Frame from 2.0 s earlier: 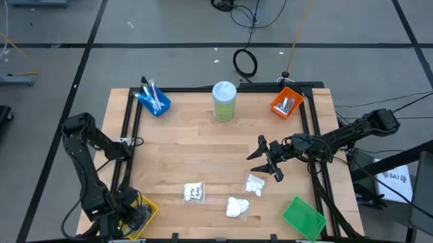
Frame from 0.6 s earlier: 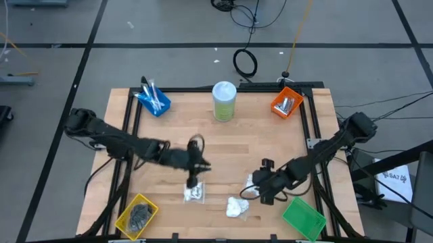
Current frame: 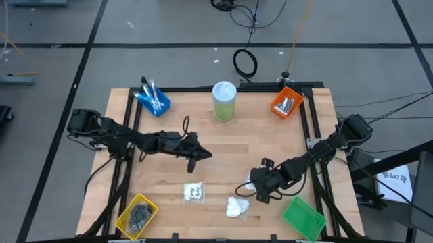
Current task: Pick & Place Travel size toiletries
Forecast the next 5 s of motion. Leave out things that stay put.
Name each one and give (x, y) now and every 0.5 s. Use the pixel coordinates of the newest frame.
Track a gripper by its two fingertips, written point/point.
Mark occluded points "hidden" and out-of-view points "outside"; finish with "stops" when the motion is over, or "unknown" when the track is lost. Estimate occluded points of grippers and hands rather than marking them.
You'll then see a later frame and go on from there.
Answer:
small clear bag of white items: (254, 184) (271, 197) (288, 211) (300, 215) (303, 217) stops
clear bag of cotton balls: (237, 207) (237, 207) (237, 207) (237, 207) (237, 207) (237, 207) (237, 207) (237, 207) (239, 207) (241, 210) (273, 201)
robot's right gripper: (254, 186)/(255, 180) (258, 190)/(258, 190) (283, 206)/(283, 206) (312, 215)/(312, 215) (305, 218)/(308, 215) (262, 201)/(260, 193) (240, 207)/(238, 193) (240, 211)/(238, 200) (243, 209)/(242, 204) (245, 208)/(245, 207) (280, 203)/(281, 202)

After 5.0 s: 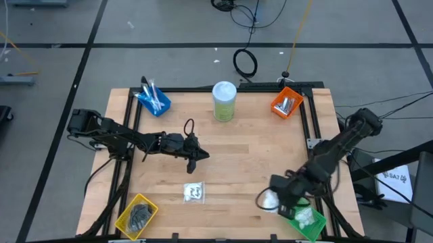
clear bag of cotton balls: (273, 201) (291, 212) (305, 221) stops
white packet with dark markings: (194, 192) (194, 192) (194, 192) (194, 192) (194, 192) (194, 192) (194, 192) (194, 191) (201, 174) (213, 169) (234, 177)
robot's left gripper: (210, 155)/(210, 156) (209, 155)/(210, 156) (209, 155)/(209, 156) (209, 155)/(209, 157) (207, 163)/(207, 164) (189, 192)/(189, 192) (192, 183)/(193, 192) (191, 184)/(191, 191) (201, 169)/(201, 169) (211, 161)/(211, 162) (214, 163)/(214, 167)
robot's right gripper: (280, 203)/(281, 202) (319, 221)/(320, 220) (309, 224)/(313, 221) (296, 216)/(298, 212) (250, 190)/(249, 182) (239, 183)/(238, 174) (240, 186)/(238, 176) (241, 188)/(239, 178) (228, 182)/(228, 173) (215, 174)/(215, 161) (213, 170)/(213, 166)

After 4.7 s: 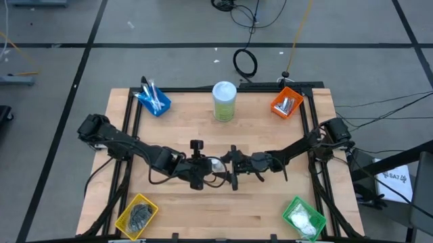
white packet with dark markings: (217, 167) (245, 184) (273, 200) (300, 213) stops
robot's left gripper: (212, 160)/(212, 160) (215, 172)/(215, 178) (195, 149)/(196, 159) (188, 136)/(191, 143) (188, 135)/(191, 142) (189, 137)/(191, 144) (189, 137)/(191, 144) (188, 138)/(191, 145) (194, 151)/(194, 159) (171, 158)/(167, 167) (154, 140)/(151, 148)
robot's right gripper: (212, 174)/(213, 163) (213, 171)/(213, 171) (254, 190)/(254, 190) (304, 218)/(304, 217) (309, 215)/(311, 214) (309, 224)/(313, 220) (311, 225)/(315, 221) (309, 217)/(303, 212) (301, 211)/(296, 200) (262, 161)/(261, 152) (273, 127)/(275, 120)

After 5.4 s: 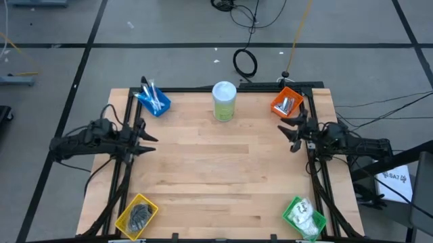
robot's left gripper: (159, 141)/(157, 149) (168, 142)/(167, 149) stops
robot's right gripper: (279, 125)/(281, 119) (272, 131)/(274, 125) stops

